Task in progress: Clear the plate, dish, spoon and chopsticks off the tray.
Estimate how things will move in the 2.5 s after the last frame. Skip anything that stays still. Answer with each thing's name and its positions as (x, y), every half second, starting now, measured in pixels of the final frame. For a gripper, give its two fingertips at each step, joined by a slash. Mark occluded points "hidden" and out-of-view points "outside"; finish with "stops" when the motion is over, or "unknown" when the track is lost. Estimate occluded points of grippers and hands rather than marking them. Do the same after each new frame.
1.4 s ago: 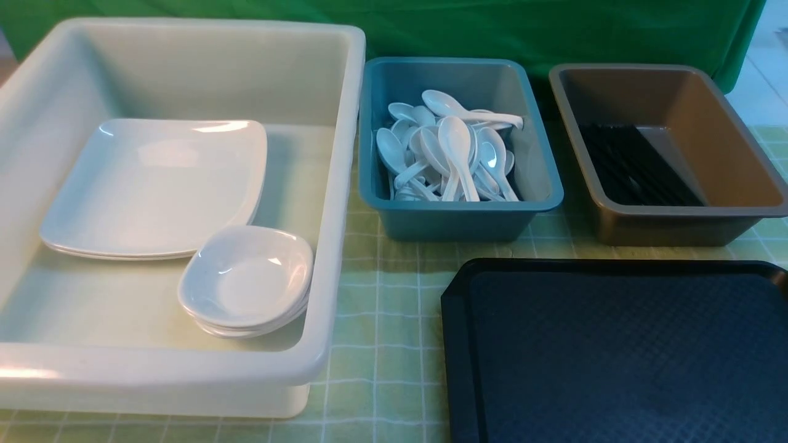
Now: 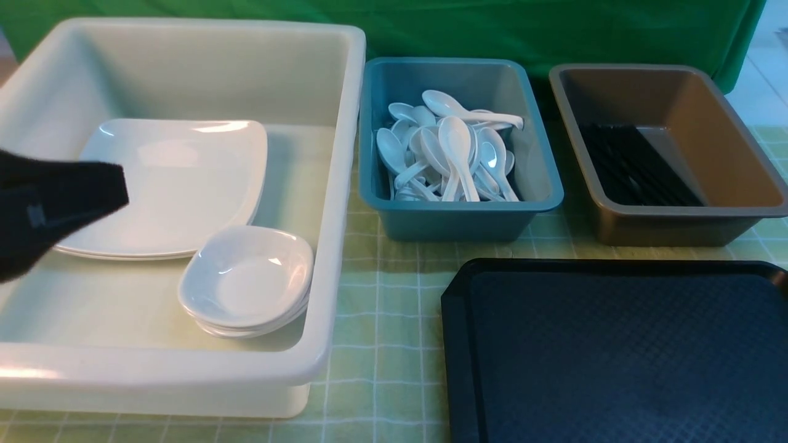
robot's left gripper: (91, 163)/(92, 163) (56, 227)/(57, 228) outside outside outside outside

